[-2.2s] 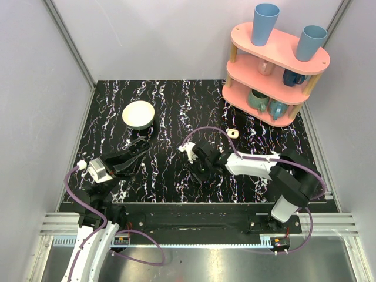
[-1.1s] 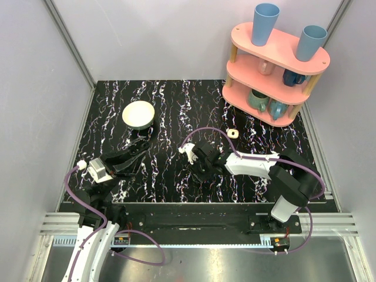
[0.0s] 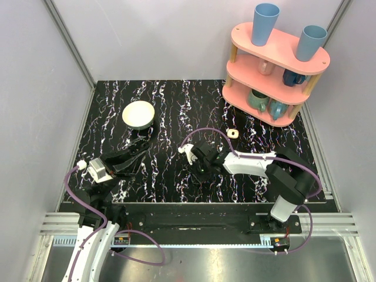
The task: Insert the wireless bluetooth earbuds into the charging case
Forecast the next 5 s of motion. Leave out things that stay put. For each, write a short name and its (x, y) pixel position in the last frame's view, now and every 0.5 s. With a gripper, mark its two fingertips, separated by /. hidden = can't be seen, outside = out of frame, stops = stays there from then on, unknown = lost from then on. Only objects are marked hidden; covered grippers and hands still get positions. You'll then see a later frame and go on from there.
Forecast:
black charging case: (139, 145) (139, 145) (139, 145) (140, 144) (144, 143) (150, 143) (150, 142) stops
left gripper: (139, 143)/(147, 150) (139, 143)/(147, 150) (139, 143)/(147, 150) (140, 142)/(149, 149) (145, 143)/(152, 149) (151, 144)/(157, 150) (151, 144)/(157, 149) stops
right gripper: (195, 179)/(200, 182) (197, 181)/(201, 183) (201, 183)/(204, 185) (201, 173)/(205, 176) (196, 162)/(199, 165) (187, 155)/(190, 158) (195, 170)/(199, 173) (198, 183)/(203, 187) (194, 186)/(199, 190) (192, 186)/(197, 192) (189, 186)/(194, 193)

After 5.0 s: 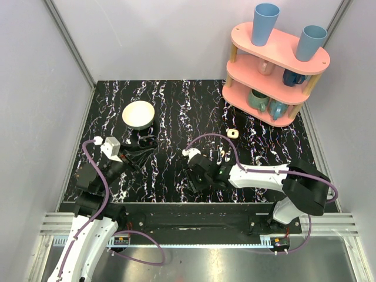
right gripper: (189, 186)/(194, 193) (189, 186)/(194, 192) (189, 187)/(193, 193) (189, 186)/(193, 192) (188, 186)/(192, 191) (191, 184)/(195, 189) (195, 184)/(199, 188) (196, 177)/(203, 182) (196, 166)/(207, 172) (201, 177)/(208, 182) (199, 181)/(205, 185)

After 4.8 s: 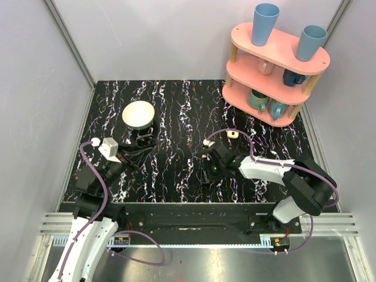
black charging case: (145, 141) (145, 141) (145, 141) (145, 141) (145, 141) (145, 141) (145, 141) (150, 145) (158, 153) (162, 158) (162, 159)
black earbud: (200, 189) (200, 189) (200, 189) (200, 189) (200, 189) (202, 189) (202, 186) (193, 176) (178, 163) (168, 159) (164, 163)
left gripper: (147, 143)/(153, 147) (147, 143)/(153, 147) (147, 143)/(153, 147) (147, 143)/(153, 147) (147, 143)/(153, 147) (147, 143)/(153, 147) (147, 143)/(153, 147) (152, 147)/(156, 152) (160, 154)/(163, 161) (164, 159)/(166, 167) (164, 161)/(166, 169)
right gripper: (201, 180)/(207, 184) (196, 182)/(202, 186) (196, 183)/(202, 187) (196, 185)/(201, 189) (197, 186)/(201, 189) (200, 187)/(203, 190) (200, 185)/(204, 187) (191, 175)/(195, 177) (177, 161)/(179, 164) (168, 158)/(168, 161) (163, 161)/(164, 164)

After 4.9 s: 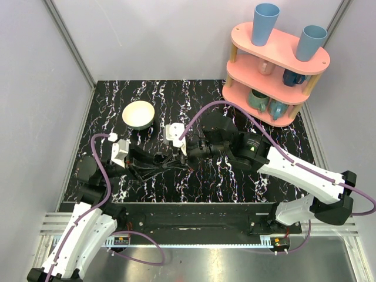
right gripper: (163, 162)/(164, 164) (162, 161)/(163, 164) (161, 160)/(161, 163) (160, 159)/(161, 162) (160, 159)/(160, 162) (159, 160)/(160, 164) (157, 162)/(159, 167) (157, 163)/(161, 170) (165, 149)/(173, 160) (168, 136)/(177, 150) (164, 143)/(173, 157)

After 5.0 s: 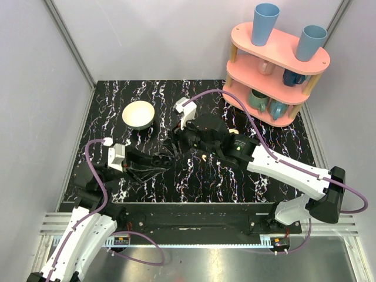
black charging case: (162, 160) (164, 157) (168, 154) (168, 156) (167, 156) stops
cream charging case: (233, 133) (233, 133) hidden (233, 133) (233, 133) (233, 133) (233, 133) (231, 134) (230, 135) (217, 134) (203, 134)
left gripper: (164, 160)/(166, 169) (166, 157)/(169, 165) (170, 151)/(173, 158) (173, 156)/(177, 162) (171, 155)/(175, 161) (168, 151)/(172, 157) (164, 148)/(167, 157) (164, 148)/(166, 157) (164, 147)/(166, 156) (172, 140)/(173, 148) (181, 132)/(180, 138)
right gripper: (164, 143)/(173, 157) (165, 147)/(174, 160) (201, 131)/(204, 144) (222, 126)/(225, 136) (225, 125)/(230, 133) (226, 125)/(233, 130) (228, 134)/(237, 137) (228, 133)/(236, 139) (228, 133)/(236, 140) (215, 132)/(222, 140) (201, 131)/(206, 140)

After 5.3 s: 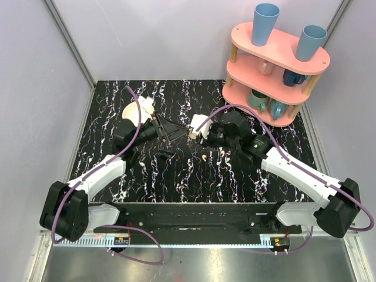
cream charging case: (193, 134) (193, 132) (193, 131) (194, 131) (188, 126) (175, 129) (172, 129) stops
left gripper: (187, 127)/(185, 132) (192, 128)/(191, 135) (194, 129)/(193, 136) (195, 129)/(194, 136) (188, 125)/(190, 132) (174, 127)/(178, 135) (170, 128)/(175, 136) (171, 130)/(175, 138) stops
right gripper: (192, 130)/(196, 139) (192, 128)/(196, 138) (192, 128)/(196, 137) (193, 128)/(197, 137) (199, 128)/(209, 143) (189, 119)/(198, 135) (187, 118)/(178, 133) (185, 116)/(174, 132) (184, 113)/(171, 129) (186, 111)/(175, 125) (189, 108)/(179, 122)

